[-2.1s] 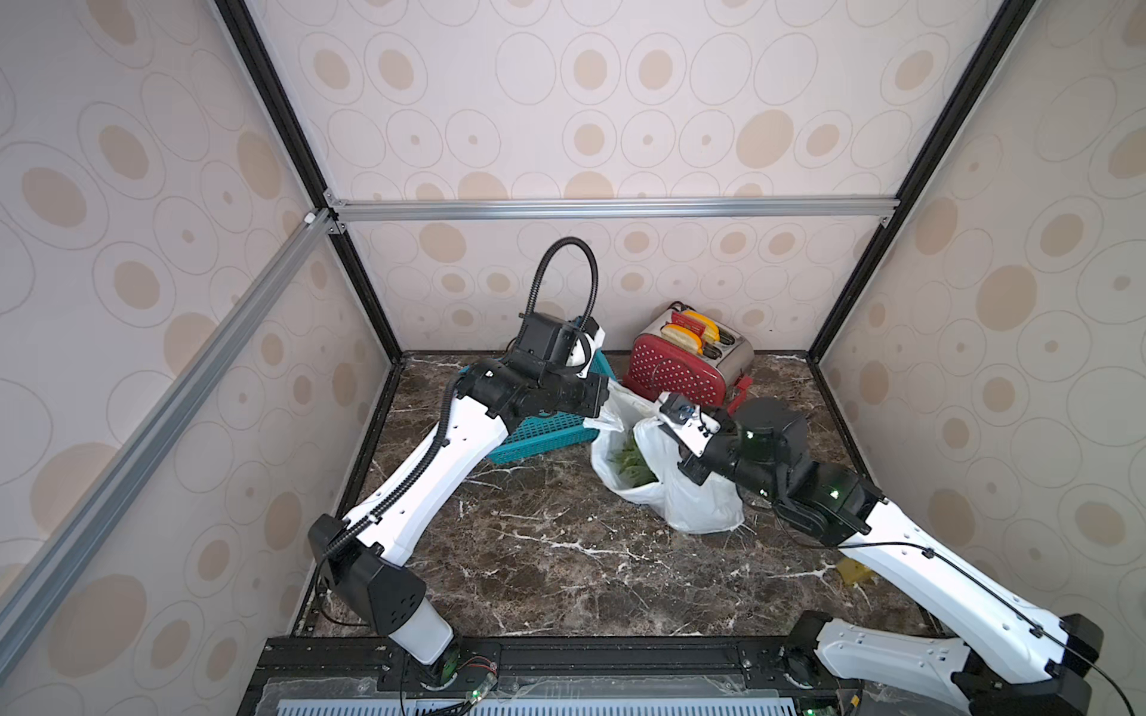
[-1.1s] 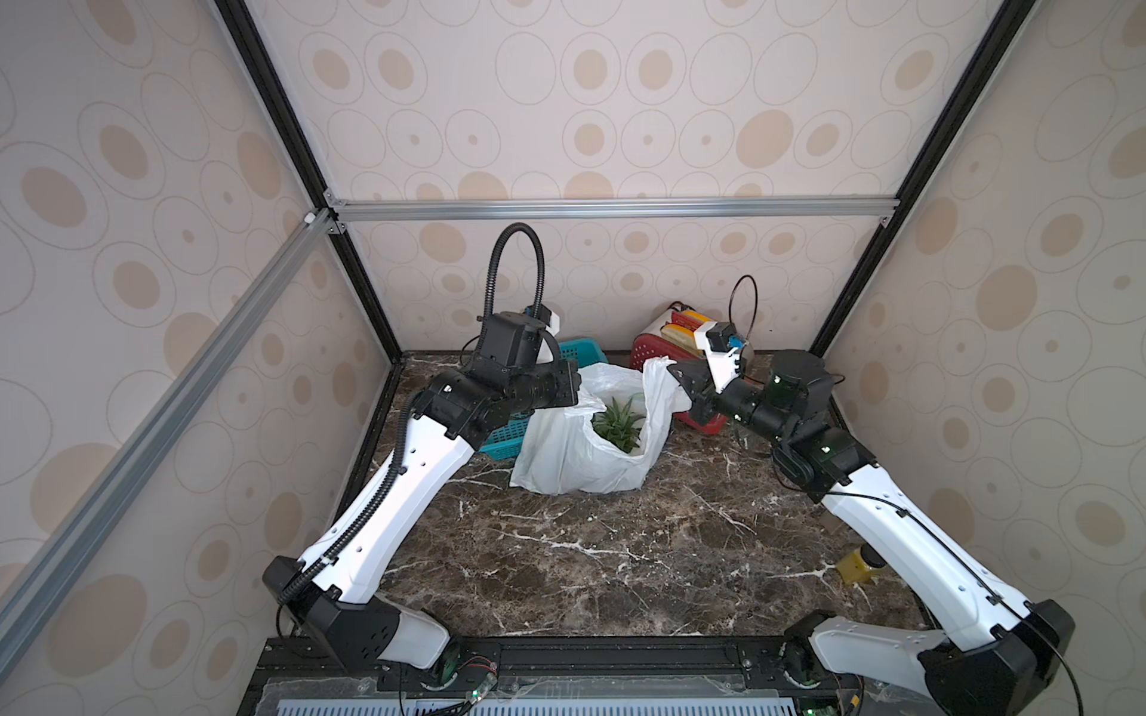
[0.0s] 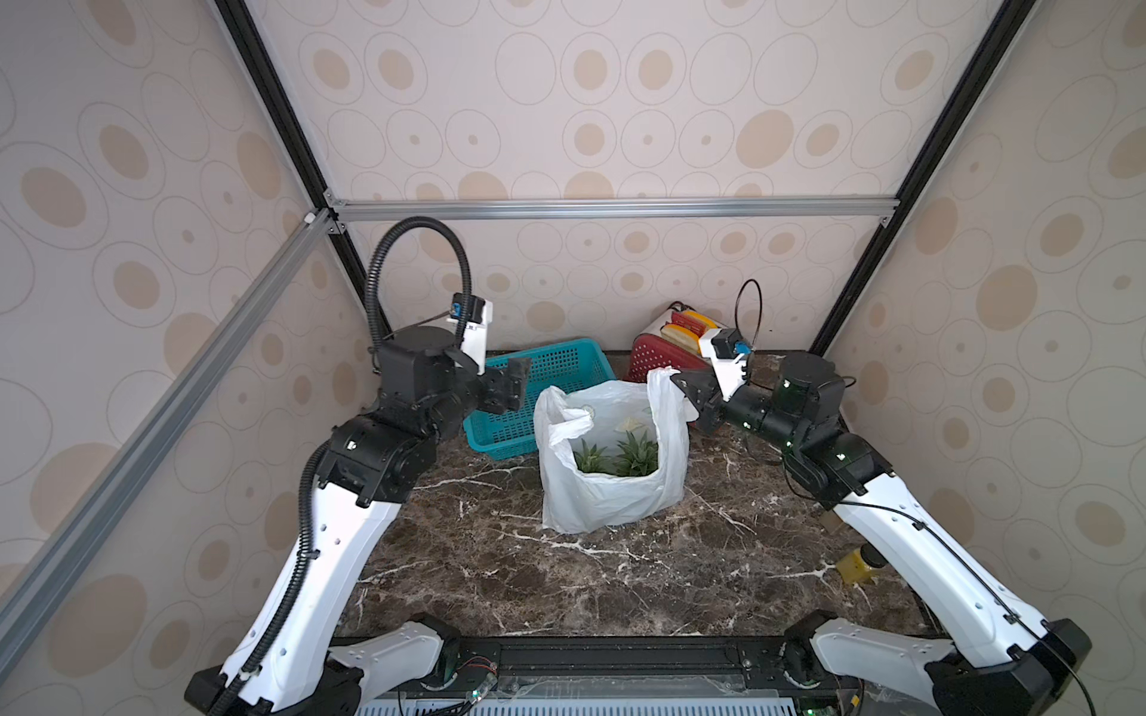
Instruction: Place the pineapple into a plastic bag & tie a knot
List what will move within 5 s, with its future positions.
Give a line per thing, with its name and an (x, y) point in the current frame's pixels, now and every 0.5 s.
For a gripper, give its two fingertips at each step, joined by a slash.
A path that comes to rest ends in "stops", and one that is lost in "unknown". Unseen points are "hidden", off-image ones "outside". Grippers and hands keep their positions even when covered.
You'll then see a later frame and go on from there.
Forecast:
left gripper: (530, 362)/(525, 390) (529, 447)/(510, 479) (569, 430)/(552, 444) (584, 426)/(577, 433) (583, 409)/(578, 414) (574, 399)/(571, 405) (592, 408)/(588, 416) (613, 424)/(607, 434) (622, 423)/(617, 432) (616, 415)/(613, 421) (618, 417)/(615, 422)
right gripper: (671, 374)/(673, 381) (671, 377)/(673, 384) (669, 380)/(671, 387) (668, 381)/(669, 388) (667, 384)/(669, 392) (657, 398)/(659, 405) (605, 399)/(607, 406) (601, 391)/(603, 399) (592, 389)/(593, 396) (603, 388)/(607, 400) (648, 379)/(663, 406)

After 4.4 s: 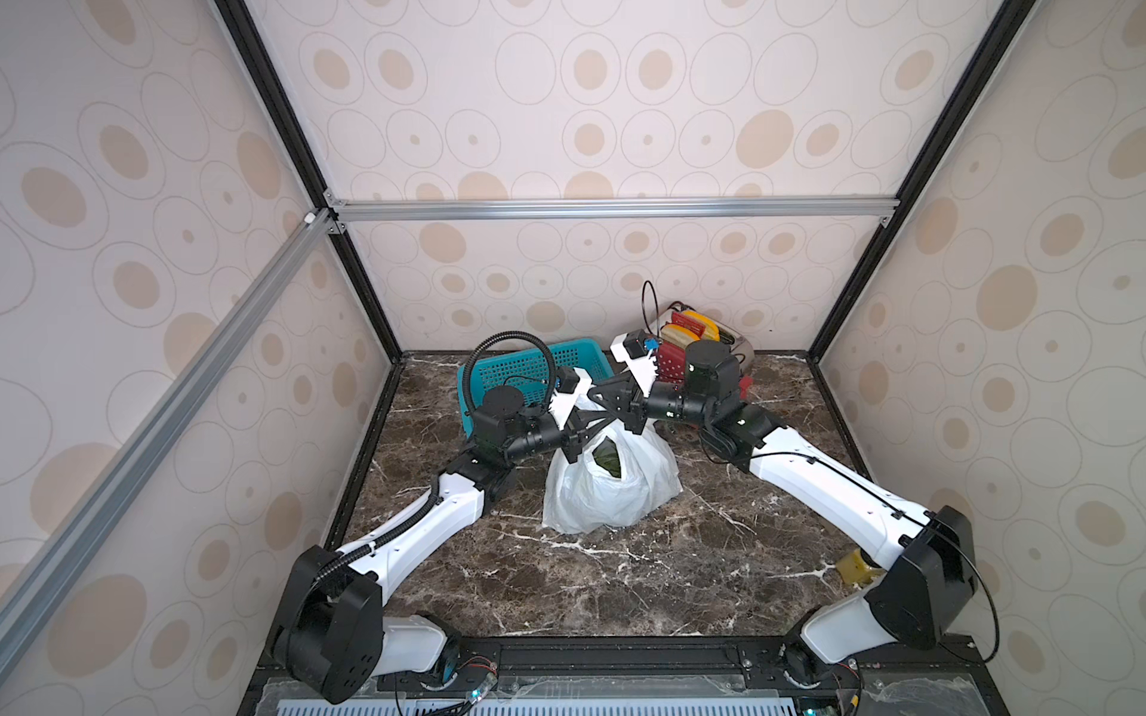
left gripper: (616, 415)/(612, 421) (618, 416)/(614, 421) (620, 421)/(617, 427) (623, 427)/(619, 433) (623, 432)/(618, 439) (618, 439)/(632, 449) (625, 409)/(631, 418) (610, 401)/(609, 409) (605, 401)/(602, 408) (606, 405)/(602, 412) (613, 407)/(609, 414)
right gripper: (589, 390)/(591, 397) (651, 381)/(667, 409) (635, 373)/(649, 394) (624, 374)/(634, 388) (619, 382)/(623, 388) (618, 387)/(621, 392) (619, 391)/(623, 396) (631, 383)/(635, 390) (621, 396)/(625, 403) (601, 438)/(606, 445) (613, 450)/(621, 458)

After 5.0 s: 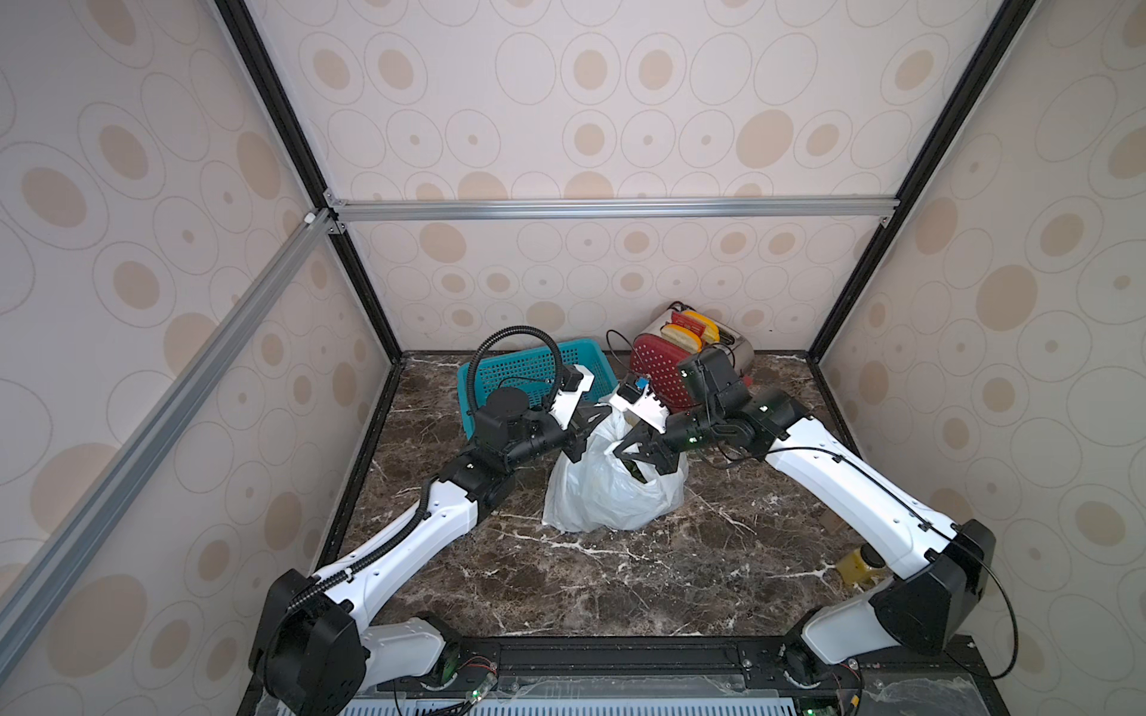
right gripper: (612, 449)/(620, 458) (627, 453)/(634, 460) (611, 462)/(628, 476) (611, 447)/(627, 465) (609, 437)/(622, 457) (607, 435)/(619, 455) (609, 442)/(618, 459) (630, 431)/(635, 441) (621, 398)/(636, 427) (627, 392)/(640, 432) (612, 408)/(625, 451)

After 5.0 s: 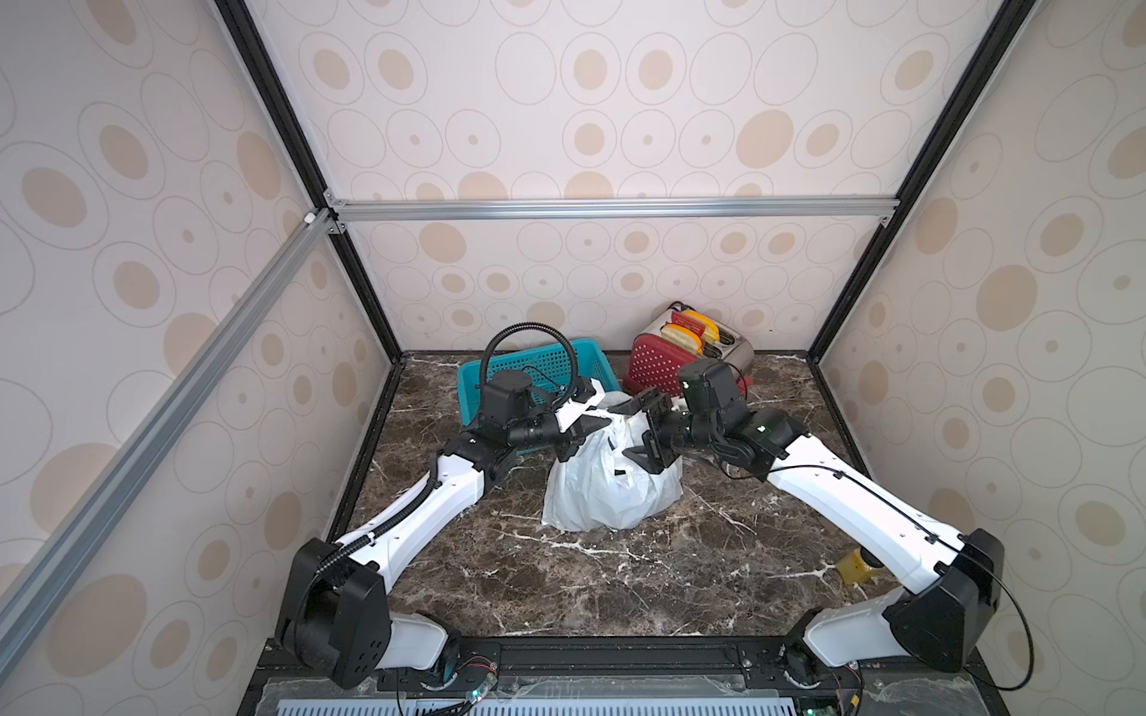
left gripper: (612, 417)/(609, 424) (612, 419)/(609, 426) (609, 423)/(605, 430) (618, 430)/(614, 437) (640, 430)/(636, 437) (643, 440)/(637, 448) (618, 465)/(608, 474) (600, 429)/(594, 439) (593, 416)/(589, 426) (595, 426)/(589, 436) (590, 434)/(582, 448)
right gripper: (611, 410)/(623, 453) (605, 408)/(611, 447) (607, 413)/(615, 441) (614, 417)/(623, 432) (630, 414)/(636, 421) (629, 415)/(635, 420) (614, 408)/(619, 416) (609, 414)/(614, 421) (605, 418)/(609, 425) (597, 416)/(600, 423) (592, 415)/(596, 422)

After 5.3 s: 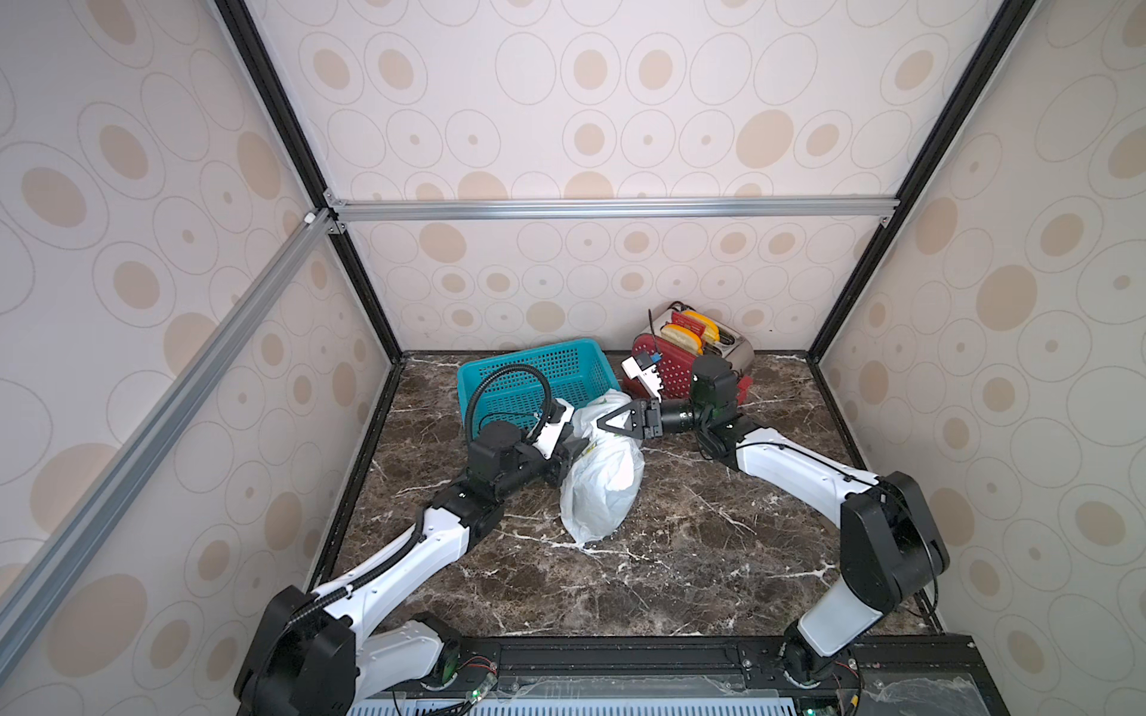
right gripper: (596, 419)/(600, 426) (598, 419)/(602, 426) (594, 420)/(598, 427) (591, 423)/(595, 430) (592, 425)/(596, 432) (593, 425)/(596, 432) (591, 424)/(595, 431) (591, 426)/(595, 433) (597, 432)/(601, 439) (618, 452)/(624, 461) (604, 467)/(610, 476)

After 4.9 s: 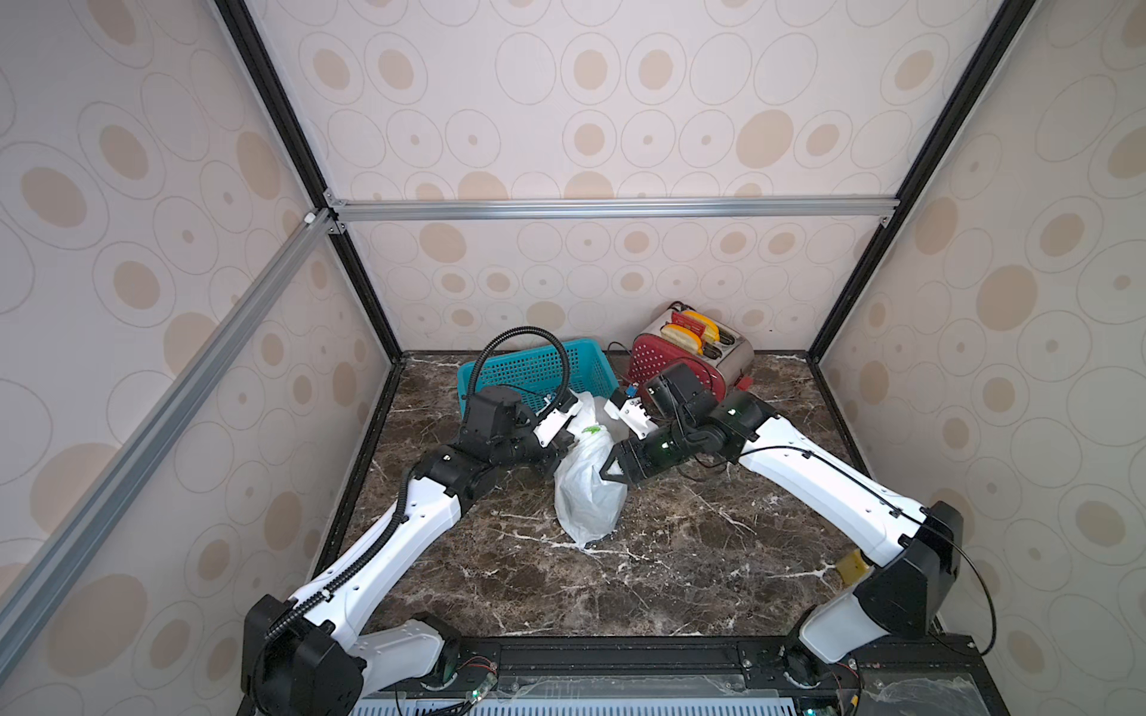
white plastic bag: (593, 469) (593, 476) (595, 480) (589, 478) (589, 474) (607, 465) (634, 456) stops
left gripper: (575, 440)/(564, 458) (573, 446)/(562, 460) (582, 447)/(571, 464) (575, 444)/(564, 460) (583, 431)/(576, 442) (603, 421)/(598, 428) (625, 416)/(622, 423) (626, 415)/(622, 422) (625, 417)/(621, 424) (614, 417)/(607, 431) (596, 417)/(582, 444)
right gripper: (600, 471)/(605, 480) (623, 451)/(630, 462) (628, 431)/(636, 446) (632, 447)/(641, 458) (632, 427)/(638, 439) (650, 422)/(656, 435) (671, 433)/(678, 446) (653, 436)/(666, 447) (635, 424)/(647, 435) (630, 420)/(635, 433) (627, 419)/(623, 440)

